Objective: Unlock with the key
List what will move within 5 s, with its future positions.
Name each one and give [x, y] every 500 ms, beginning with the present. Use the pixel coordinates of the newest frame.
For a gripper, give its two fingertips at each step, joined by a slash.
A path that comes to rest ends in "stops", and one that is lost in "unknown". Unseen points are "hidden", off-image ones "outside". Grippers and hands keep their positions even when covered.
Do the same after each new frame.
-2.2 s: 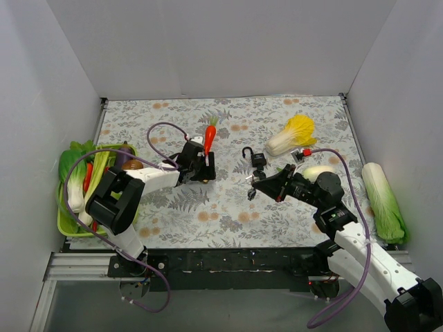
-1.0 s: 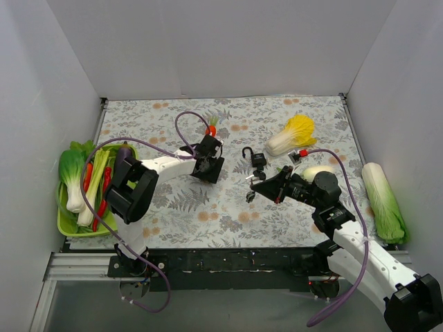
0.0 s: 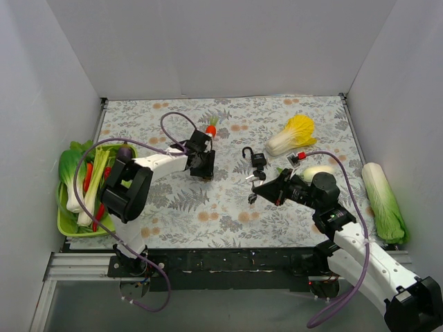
small brass padlock: [207, 178] [217, 167] [219, 160] [219, 161] [218, 161] [212, 171] [216, 172] [219, 172] [219, 172] hidden hidden
small key with dark keychain charm: [253, 196] [232, 197] [220, 188] [219, 184] [219, 182] [227, 180] [236, 184] [238, 178] hidden hidden hidden
robot's left gripper: [204, 175]/[212, 176] [217, 165]/[222, 161] [217, 159]/[221, 155] [217, 161]/[221, 157] [216, 160]/[220, 156] [208, 171]/[214, 168] [204, 172]/[220, 163] [204, 165]/[221, 156] [212, 170]/[225, 158] [219, 168]/[223, 163] [221, 167]/[222, 166]
robot's right gripper: [253, 189]/[253, 189] [233, 192]/[233, 192] [221, 183]/[221, 183] [218, 175]/[218, 175] [221, 175]/[221, 175] [229, 176]/[229, 176] [236, 178]/[236, 178] [236, 171]/[236, 171] [225, 167]/[225, 167] [222, 168]/[222, 168] [222, 169]/[222, 169]

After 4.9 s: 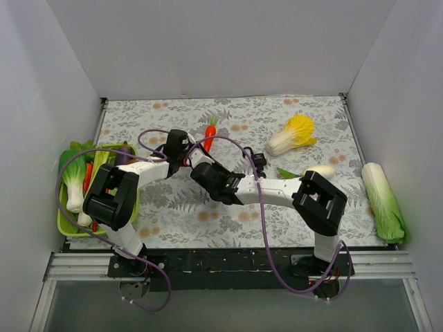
small key with dark keychain charm: hidden hidden hidden [229, 170] [228, 173] [230, 178] [230, 181] [230, 183] [230, 185] [230, 188] [233, 188]
robot's left gripper: [221, 167]/[222, 166] [220, 168]/[221, 167] [222, 165]/[223, 164] [227, 161]/[227, 161] [228, 165]/[228, 165] [230, 167]/[230, 167] [231, 169]/[231, 169] [230, 169]/[230, 169] [230, 170]/[230, 172] [231, 163]/[231, 172] [231, 165]/[231, 171]
robot's right gripper: [222, 169]/[222, 169] [220, 175]/[226, 169] [226, 169]/[236, 162] [227, 170]/[231, 164] [228, 175]/[230, 170] [232, 172]/[236, 167] [225, 175]/[227, 173] [225, 175]/[226, 173] [225, 179]/[226, 178] [226, 183]/[227, 182] [231, 179]/[231, 178]

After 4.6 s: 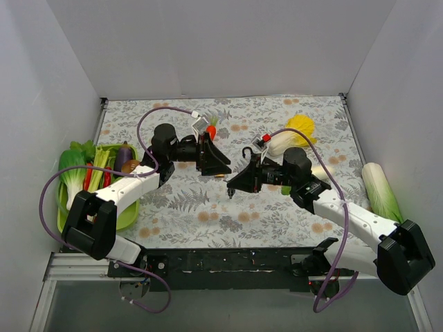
small key with dark keychain charm: [230, 190] [233, 187] [235, 186] [235, 185] [237, 185] [235, 185] [235, 186] [234, 186] [232, 187] [238, 185] [249, 184]
robot's left gripper: [231, 162]/[232, 170] [231, 167]/[231, 172] [231, 171]/[231, 174] [233, 173]/[233, 175] [234, 175]/[234, 175] [234, 176]/[234, 177] [233, 177]/[233, 178] [233, 178]/[233, 179] [234, 177]/[234, 180] [227, 155]/[238, 164] [208, 161]/[226, 160]
robot's right gripper: [227, 183]/[228, 182] [231, 179]/[232, 178] [232, 177]/[233, 176] [232, 178]/[233, 177] [233, 177]/[234, 176] [237, 180]/[241, 175] [235, 181]/[236, 179] [235, 180]/[235, 180] [234, 181]/[234, 181] [240, 180]/[240, 180] [252, 177]/[252, 177]

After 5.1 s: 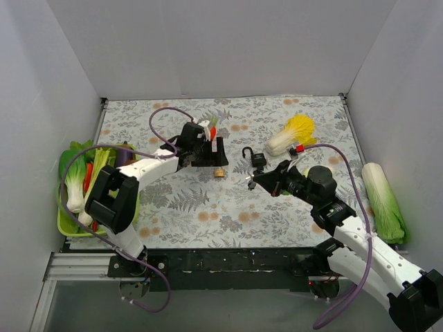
small brass padlock: [219, 172] [219, 172] [219, 172] [218, 172] [219, 173] [225, 173] [228, 163] stops
small key with dark keychain charm: [251, 183] [252, 190] [251, 191] [250, 194] [249, 193] [245, 194] [236, 192] [234, 180] [232, 176] stops
robot's left gripper: [209, 163]/[228, 163] [209, 169]/[226, 172] [212, 171]/[224, 172] [211, 171]/[222, 172] [213, 172]/[222, 173] [224, 173]/[231, 169] [226, 165]/[230, 159] stops
robot's right gripper: [253, 178]/[253, 178] [255, 184]/[255, 184] [254, 185]/[254, 185] [253, 187]/[253, 187] [252, 186]/[252, 186] [246, 193]/[246, 193] [237, 186]/[237, 186] [235, 175]/[235, 175] [233, 170]/[233, 170] stops

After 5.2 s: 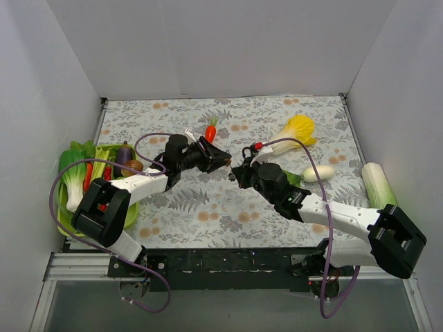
small brass padlock: [228, 160] [227, 158] [226, 157] [225, 156] [224, 156] [225, 156] [226, 151] [228, 144] [231, 141] [233, 142] [233, 147]
small key with dark keychain charm: [232, 174] [231, 173] [229, 172] [228, 170] [227, 169] [226, 168] [227, 164] [228, 158] [230, 157] [232, 160] [232, 164]
robot's left gripper: [227, 161]/[230, 156] [226, 160]/[229, 154] [224, 158]/[228, 153] [223, 158]/[227, 152] [223, 157]/[227, 151] [224, 157]/[228, 152] [225, 155]/[229, 150] [229, 146]/[232, 143] [232, 143]/[234, 141] [232, 144]/[235, 143] [231, 154]/[237, 151]
robot's right gripper: [233, 169]/[233, 169] [231, 167]/[231, 167] [230, 164]/[230, 164] [229, 164]/[229, 164] [228, 162]/[228, 162] [228, 160]/[228, 160] [228, 158]/[228, 158] [231, 151]/[231, 151] [233, 149]/[233, 149] [234, 151]/[234, 151] [236, 158]/[241, 157]

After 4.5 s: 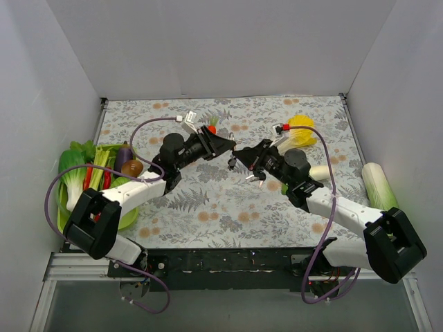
small brass padlock: [233, 142] [233, 147] [234, 152] [234, 156] [234, 155] [234, 152] [233, 147] [234, 142] [239, 147] [240, 166] [239, 176]
small key with dark keychain charm: [232, 160] [232, 165] [231, 169] [231, 172] [232, 170] [233, 168] [234, 163] [233, 160] [238, 165] [235, 183] [233, 193]
robot's left gripper: [232, 145]/[236, 143] [231, 154]/[237, 151] [231, 157]/[237, 155] [231, 158]/[237, 155] [231, 157]/[237, 154] [231, 153]/[236, 151] [233, 148]/[237, 148] [234, 143]/[237, 144] [237, 149]/[241, 151] [242, 166]/[241, 171] [240, 178]/[237, 183]
robot's right gripper: [235, 151]/[235, 151] [236, 158]/[241, 157] [233, 161]/[238, 160] [231, 166]/[236, 165] [232, 164]/[235, 163] [234, 159]/[234, 159] [234, 155]/[234, 155] [235, 151]/[235, 151] [241, 158]/[249, 154] [246, 155]/[250, 143] [242, 175]/[240, 162]

